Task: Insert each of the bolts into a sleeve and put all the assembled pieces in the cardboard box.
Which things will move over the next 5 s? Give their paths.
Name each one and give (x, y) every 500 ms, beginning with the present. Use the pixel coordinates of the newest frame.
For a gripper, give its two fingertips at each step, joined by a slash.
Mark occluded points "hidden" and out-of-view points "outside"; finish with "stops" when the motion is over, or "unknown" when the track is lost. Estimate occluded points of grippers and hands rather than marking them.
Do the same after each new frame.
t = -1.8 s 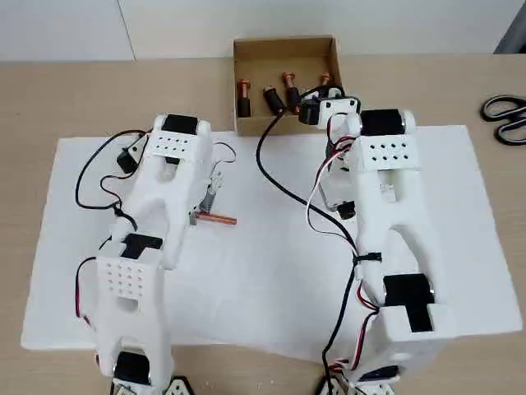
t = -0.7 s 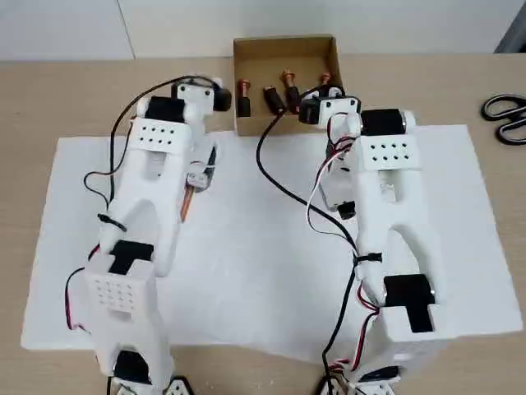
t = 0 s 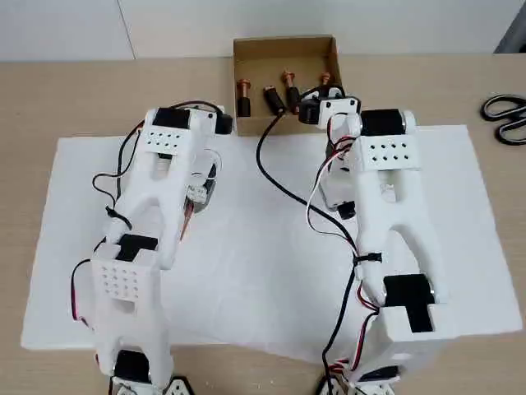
copper bolt: (188, 219) (189, 223) (190, 220) (189, 210) (180, 176) (168, 178) (163, 185) (162, 186) (154, 171) (162, 150) (195, 148)
black sleeve: (345, 207) (345, 207) (346, 211) (346, 210) (347, 193) (335, 179) (331, 189) (309, 189) (300, 190) hidden (272, 198)
left gripper: (182, 206)/(198, 210) (184, 207)/(200, 211) (185, 205)/(199, 209) (185, 197)/(197, 200) (177, 161)/(190, 164) (164, 160)/(178, 163) (158, 166)/(172, 169) (158, 167)/(172, 170) (147, 155)/(164, 158) (152, 141)/(170, 143) (186, 138)/(203, 141)
right gripper: (331, 209)/(359, 203) (331, 209)/(359, 203) (333, 212)/(356, 207) (335, 211)/(354, 207) (336, 195)/(356, 190) (323, 184)/(344, 176) (318, 195)/(340, 185) (298, 192)/(319, 183) (285, 188)/(304, 180) (271, 187)/(290, 179) (259, 195)/(279, 186)

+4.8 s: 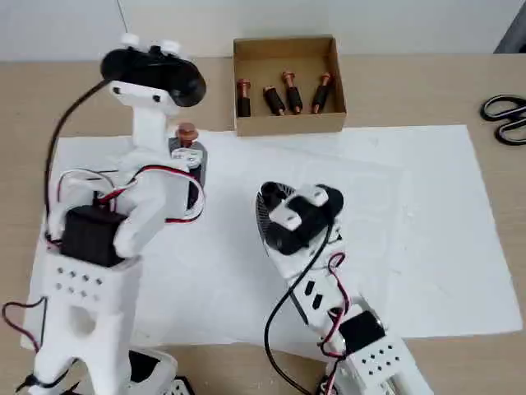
copper bolt: (187, 149) (206, 147) (224, 145) (240, 146) (247, 159) (249, 167) (251, 169) (260, 172) (260, 175) (261, 185) (261, 198)
black sleeve: (273, 196) (271, 201) (268, 206) (266, 211) stops
left gripper: (178, 139)/(196, 142) (197, 136)/(214, 139) (216, 133)/(233, 135) (233, 134)/(250, 134) (240, 148)/(256, 148) (243, 158)/(260, 156) (246, 161)/(263, 157) (254, 165)/(272, 162) (254, 169)/(272, 165) (255, 179)/(272, 176) (253, 193)/(270, 190)
right gripper: (260, 193)/(279, 184) (258, 198)/(277, 189) (256, 203)/(275, 195) (254, 207)/(274, 199) stops

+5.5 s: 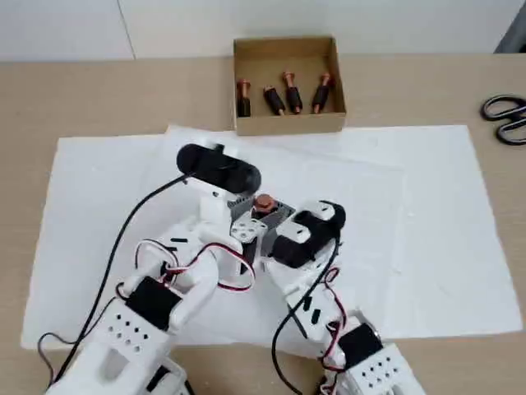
copper bolt: (264, 211) hidden hidden hidden hidden hidden hidden hidden (287, 97) stops
black sleeve: (265, 215) hidden hidden hidden hidden hidden hidden hidden (286, 95) stops
copper bolt with black sleeve: (275, 101) (275, 101) (275, 101) (275, 101) hidden hidden (256, 100) stops
left gripper: (254, 197)/(280, 207) (200, 195)/(233, 199) (146, 193)/(185, 192) (108, 198)/(153, 193) (95, 215)/(142, 208) (97, 223)/(144, 217) (99, 224)/(145, 218) (101, 229)/(147, 223) (104, 230)/(149, 225) (107, 211)/(150, 205) (124, 206)/(163, 201)
right gripper: (255, 210)/(274, 200) (274, 189)/(293, 180) (293, 169)/(312, 159) (297, 140)/(316, 132) (278, 99)/(296, 94) (272, 93)/(290, 88) (266, 92)/(297, 85) (316, 86)/(380, 75) (375, 102)/(463, 91) (393, 190)/(459, 190) (358, 210)/(406, 209)

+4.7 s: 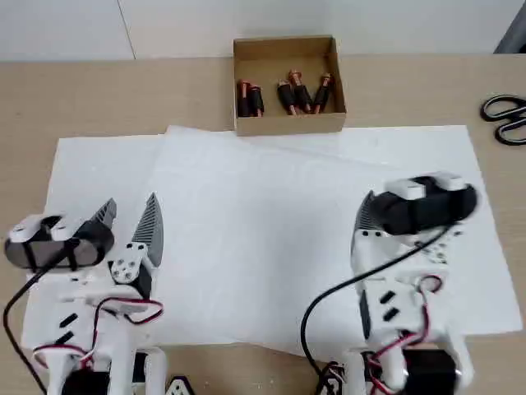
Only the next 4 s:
left gripper: (113, 197)/(154, 193) (131, 211)/(169, 207) (144, 227)/(178, 225) stops
right gripper: (372, 191)/(424, 191) (348, 222)/(394, 221) (345, 234)/(389, 232) stops

